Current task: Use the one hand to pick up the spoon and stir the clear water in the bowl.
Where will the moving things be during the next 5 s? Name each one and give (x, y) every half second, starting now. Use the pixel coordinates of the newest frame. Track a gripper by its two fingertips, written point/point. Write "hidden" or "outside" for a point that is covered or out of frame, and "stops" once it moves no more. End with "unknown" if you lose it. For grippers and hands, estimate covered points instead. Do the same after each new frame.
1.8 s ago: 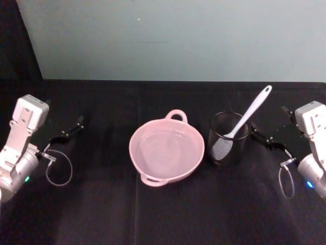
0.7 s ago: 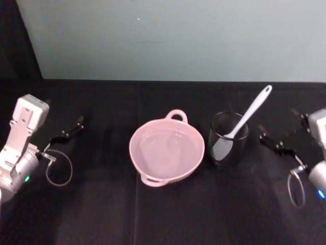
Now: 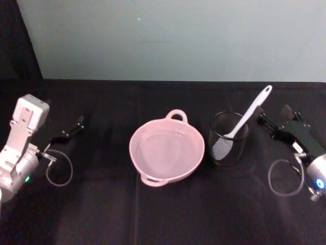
white spatula spoon: (239, 126) (239, 126) (239, 126) (239, 126) (240, 123) (240, 109) (241, 97) (241, 89) (235, 85) (219, 85) (190, 102)
robot's right gripper: (256, 111)/(283, 109) (255, 93)/(272, 101) (251, 90)/(265, 101) (254, 90)/(265, 98) (257, 92)/(261, 95) (257, 83)/(259, 84) (249, 57)/(253, 56) (249, 47)/(253, 45) (249, 48)/(252, 46) (231, 47)/(234, 45) (179, 76)/(182, 74)

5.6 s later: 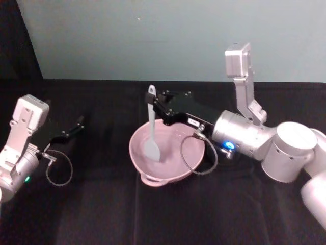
white spatula spoon: (152, 127) (166, 123) (180, 118) (169, 125) (155, 124) (168, 112) (180, 114) (154, 130) (164, 123) (174, 117) (177, 115)
robot's right gripper: (147, 98)/(150, 95) (158, 80)/(161, 78) (186, 81)/(189, 79) (169, 98)/(172, 95) (145, 98)/(148, 96) (166, 82)/(169, 80) (180, 86)/(183, 84) (152, 102)/(154, 99) (138, 95)/(141, 92) (171, 79)/(174, 77) (178, 85)/(181, 82)

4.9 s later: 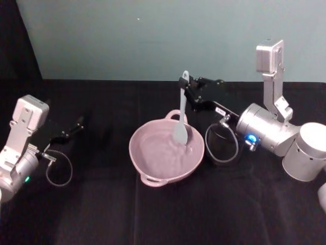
white spatula spoon: (182, 112) (158, 128) (162, 117) (171, 109) (178, 114) (156, 128) (149, 121) (170, 110) (175, 115) (152, 125) (151, 117)
robot's right gripper: (181, 82)/(184, 80) (155, 99)/(158, 96) (142, 90)/(145, 88) (175, 76)/(178, 74) (182, 82)/(185, 80) (148, 102)/(151, 99) (142, 92)/(145, 90) (167, 78)/(171, 76) (176, 83)/(179, 81) (145, 97)/(148, 95) (143, 86)/(146, 84)

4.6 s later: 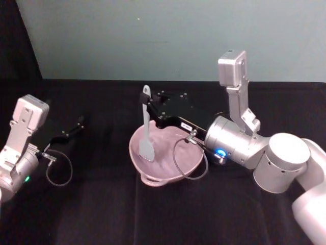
white spatula spoon: (147, 127) (152, 115) (167, 115) (165, 121) (149, 123) (154, 118) (157, 124) (172, 121) (205, 102) (238, 84) (239, 99)
robot's right gripper: (141, 97)/(145, 94) (147, 84)/(150, 81) (176, 80)/(179, 78) (158, 97)/(162, 95) (138, 95)/(141, 92) (163, 80)/(166, 78) (174, 87)/(177, 85) (142, 101)/(146, 98) (178, 61)/(181, 59) (250, 39)/(254, 38) (251, 64)/(255, 63)

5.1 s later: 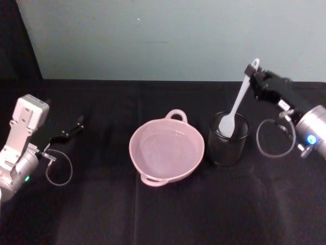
white spatula spoon: (237, 104) (231, 118) (234, 121) (237, 124) (240, 126) stops
robot's right gripper: (248, 70)/(251, 70) (244, 86)/(246, 86) (248, 86)/(250, 86) (259, 95)/(267, 96) (259, 99)/(279, 100) (269, 113)/(295, 113) (266, 131)/(295, 125) (262, 117)/(292, 105) (260, 124)/(288, 112) stops

